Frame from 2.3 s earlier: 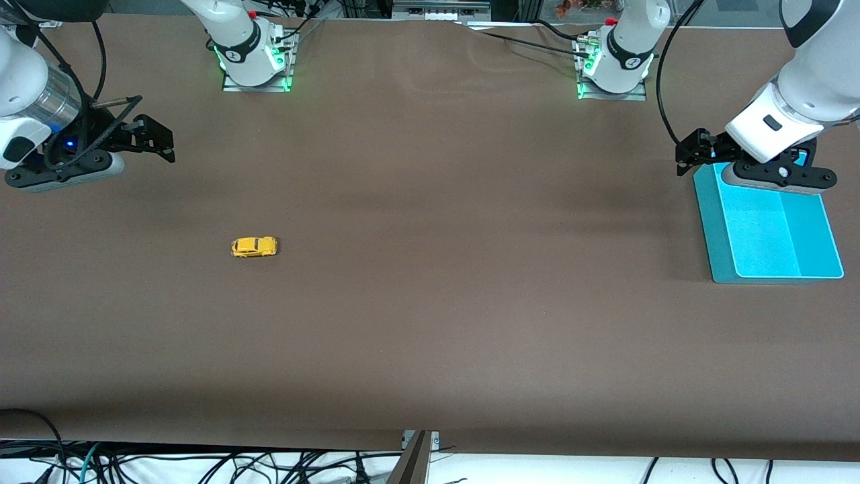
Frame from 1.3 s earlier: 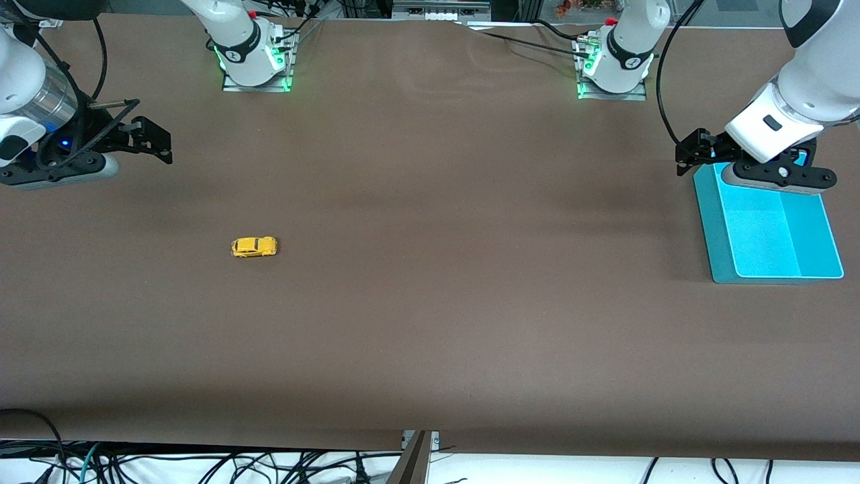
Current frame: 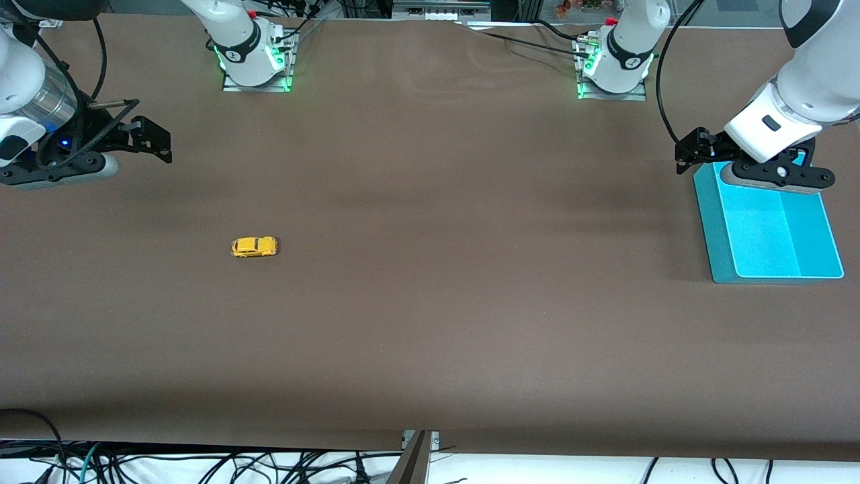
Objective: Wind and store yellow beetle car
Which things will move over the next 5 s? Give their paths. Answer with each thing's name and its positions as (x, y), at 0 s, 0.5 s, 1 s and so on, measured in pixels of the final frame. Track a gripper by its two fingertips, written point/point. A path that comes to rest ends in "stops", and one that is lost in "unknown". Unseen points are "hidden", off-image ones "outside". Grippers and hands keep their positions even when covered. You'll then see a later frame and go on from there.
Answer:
robot's right gripper: (114, 167)/(167, 158) (114, 167)/(167, 158) (115, 167)/(168, 159) (115, 167)/(168, 158) (122, 170)/(174, 162) (149, 194)/(195, 177) (202, 233)/(230, 200) (232, 245)/(245, 209) (239, 258)/(246, 223) (243, 260)/(247, 230) (247, 256)/(250, 241)

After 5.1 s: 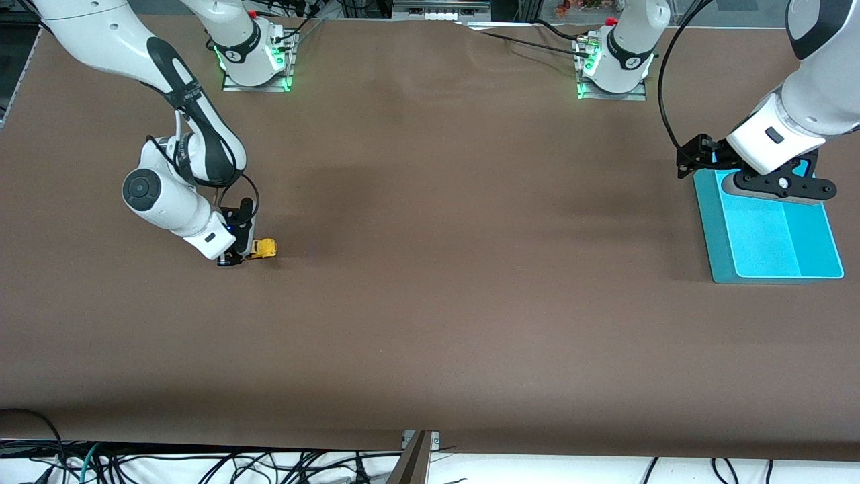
yellow beetle toy car: (254, 247) (252, 250) (236, 252) (206, 255) (207, 254) (254, 248) (302, 242) (412, 228) (578, 206) (655, 195) (671, 192)
robot's right gripper: (247, 256)/(249, 242) (248, 257)/(249, 243) (229, 260)/(230, 246) (192, 264)/(194, 250) (171, 263)/(174, 249) (172, 264)/(175, 248) (179, 274)/(183, 246) (172, 275)/(177, 239) (152, 264)/(160, 223) (132, 247)/(149, 204) (119, 218)/(150, 178)

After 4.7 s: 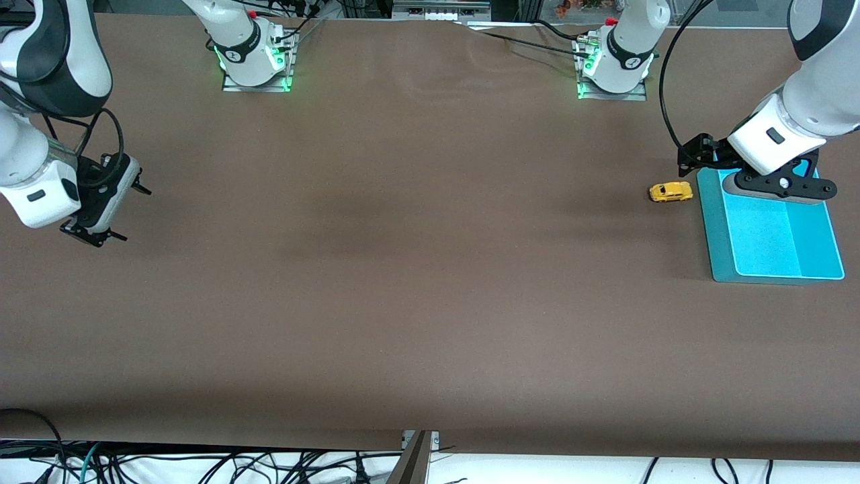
yellow beetle toy car: (671, 192) (671, 192) (671, 192) (671, 192) (671, 192) (671, 192) (672, 193) (687, 197) (703, 201) (719, 205) (740, 214)
robot's left gripper: (683, 171)/(735, 178) (679, 164)/(730, 174) (661, 150)/(707, 171) (661, 179)/(695, 206) (669, 182)/(691, 211) (668, 179)/(686, 208) (667, 183)/(680, 205) (663, 191)/(671, 205) (674, 192)/(681, 209) (726, 193)/(734, 212) (771, 213)/(776, 231)
robot's right gripper: (123, 237)/(146, 195) (108, 196)/(149, 162) (92, 168)/(144, 151) (89, 154)/(142, 145) (81, 154)/(136, 145) (66, 152)/(123, 145) (63, 157)/(120, 149) (68, 149)/(124, 144) stops

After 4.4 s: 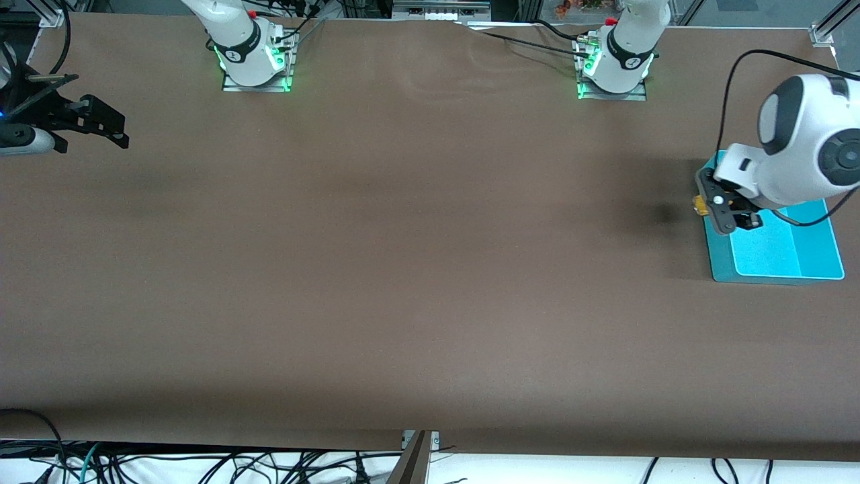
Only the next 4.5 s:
yellow beetle toy car: (716, 204) (737, 213) (758, 222) (754, 227) stops
robot's left gripper: (717, 192)/(725, 211) (769, 212)/(774, 230) (764, 213)/(769, 229) (764, 210)/(774, 244) (793, 203)/(805, 243) (749, 189)/(771, 233) (685, 178)/(722, 217) (666, 170)/(716, 195) (684, 169)/(736, 182) (691, 167)/(743, 177)

